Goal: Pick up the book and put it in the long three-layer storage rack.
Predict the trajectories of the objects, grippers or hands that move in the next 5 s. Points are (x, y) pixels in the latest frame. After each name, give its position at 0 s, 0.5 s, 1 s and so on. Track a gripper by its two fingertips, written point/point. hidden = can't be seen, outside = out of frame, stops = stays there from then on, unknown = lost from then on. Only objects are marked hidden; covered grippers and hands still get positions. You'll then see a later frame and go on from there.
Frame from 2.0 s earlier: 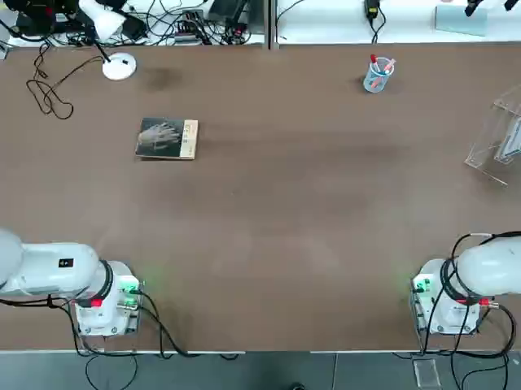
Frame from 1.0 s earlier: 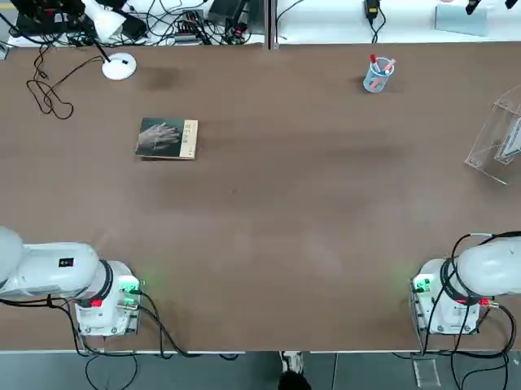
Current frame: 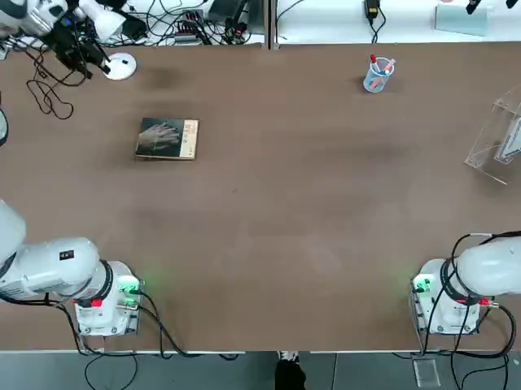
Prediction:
left gripper: (108, 70)/(90, 77) (118, 91)/(104, 95) (126, 102)/(115, 108) (134, 106)/(124, 113) (138, 110)/(129, 118) (142, 114)/(134, 123) (144, 117)/(137, 127) (147, 119)/(140, 129) (150, 119)/(142, 129) stops
right gripper: (470, 12)/(509, 7) (470, 12)/(509, 8) (471, 13)/(510, 8) (471, 13)/(510, 7) (474, 11)/(514, 5) (478, 11)/(519, 4) (484, 15)/(519, 7) stops

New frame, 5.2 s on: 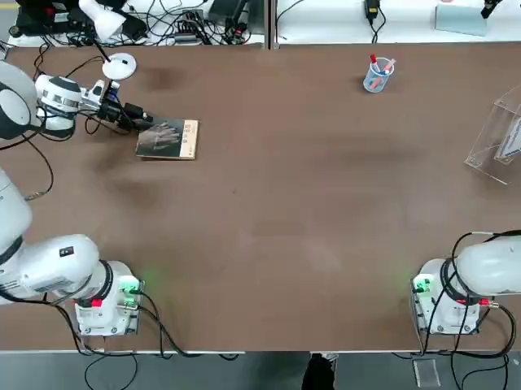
dark book with a hand on its cover: (167, 139) (167, 139) (167, 139) (169, 139) (170, 139) (170, 140) (170, 133) (172, 115) (182, 92) (194, 74) (210, 63)
left gripper: (153, 119)/(146, 129) (155, 119)/(147, 129) (155, 121)/(149, 128) (155, 124)/(151, 128) (156, 125)/(153, 129) (156, 126)/(153, 129) (155, 117)/(152, 121) (156, 97)/(153, 102) (165, 74)/(162, 79) (177, 55)/(173, 60) (191, 44)/(188, 49)
right gripper: (484, 17)/(519, 9) (484, 17)/(519, 9) (483, 17)/(519, 10) (479, 18)/(518, 11) (477, 18)/(516, 10) (475, 17)/(514, 9) (474, 14)/(514, 6) stops

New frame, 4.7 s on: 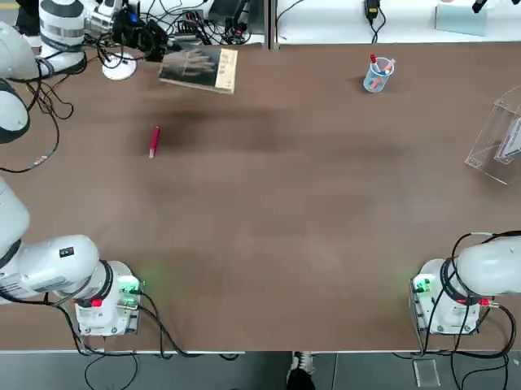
dark book with a hand on its cover: (199, 68) (218, 60) (245, 53) (269, 52) (290, 53) (301, 56) (311, 61) (321, 65) (327, 67) (334, 70) (341, 72)
left gripper: (181, 49)/(177, 54) (199, 41)/(195, 46) (224, 33)/(221, 38) (247, 33)/(244, 39) (265, 35)/(263, 40) (276, 39)/(273, 45) (287, 44)/(284, 50) (296, 47)/(294, 53) (303, 50)/(300, 55) (309, 52)/(307, 58) (316, 55)/(313, 61)
right gripper: (475, 12)/(515, 5) (478, 12)/(517, 6) (472, 13)/(510, 9) (472, 13)/(510, 9) (472, 13)/(510, 10) (471, 16)/(508, 13) (459, 25)/(493, 23) (440, 30)/(469, 34) (430, 31)/(451, 43) (427, 29)/(440, 49) (424, 28)/(428, 54)

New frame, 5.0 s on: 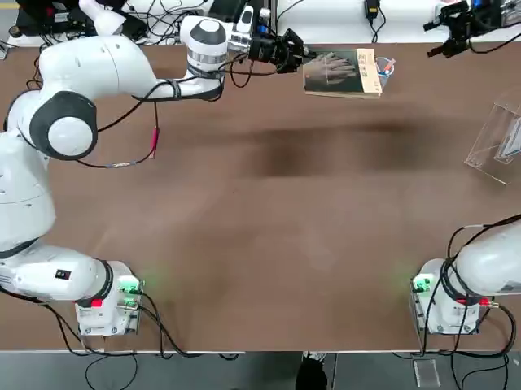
right gripper: (424, 28)/(428, 54) (416, 29)/(414, 57) (410, 32)/(403, 61) (406, 40)/(399, 66) (401, 46)/(393, 73) (398, 46)/(389, 74) (392, 48)/(384, 76) (384, 54)/(379, 78) (375, 64)/(375, 79) (370, 70)/(373, 79) (373, 70)/(375, 78)

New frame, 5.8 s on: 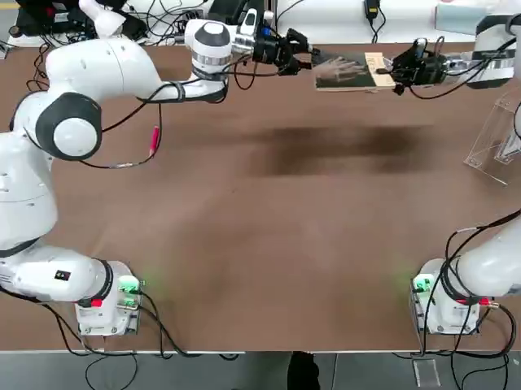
dark book with a hand on its cover: (353, 71) (372, 73) (392, 74) (411, 78) (433, 86) (455, 90) (473, 96) (490, 103) (497, 104) (504, 112) (512, 117)
left gripper: (320, 52)/(312, 67) (311, 45)/(302, 61) (302, 38)/(291, 54) (289, 40)/(276, 53) (272, 52)/(254, 59) (245, 51)/(220, 56) (211, 41)/(184, 46) (176, 29)/(147, 34) (151, 28)/(125, 35) (134, 20)/(111, 28) (129, 22)/(102, 30)
right gripper: (376, 71)/(378, 76) (395, 68)/(397, 73) (414, 66)/(416, 70) (432, 67)/(434, 70) (452, 72)/(454, 75) (473, 74)/(476, 77) (492, 79)/(494, 83) (509, 86)/(511, 89) (515, 86)/(518, 89) outside outside

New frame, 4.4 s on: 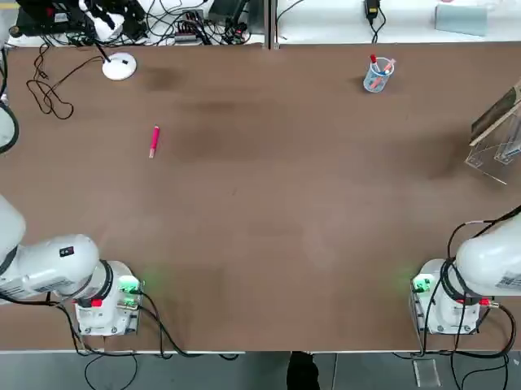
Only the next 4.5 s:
dark book with a hand on its cover: (502, 110) (511, 117) (514, 118) (514, 121) (514, 124) (512, 123) (512, 123) (513, 124) (512, 125) (510, 128)
left gripper: (135, 19)/(112, 28) (130, 21)/(104, 28) (125, 24)/(94, 35) (114, 32)/(85, 39) (102, 41)/(77, 44) (93, 37)/(59, 41) stops

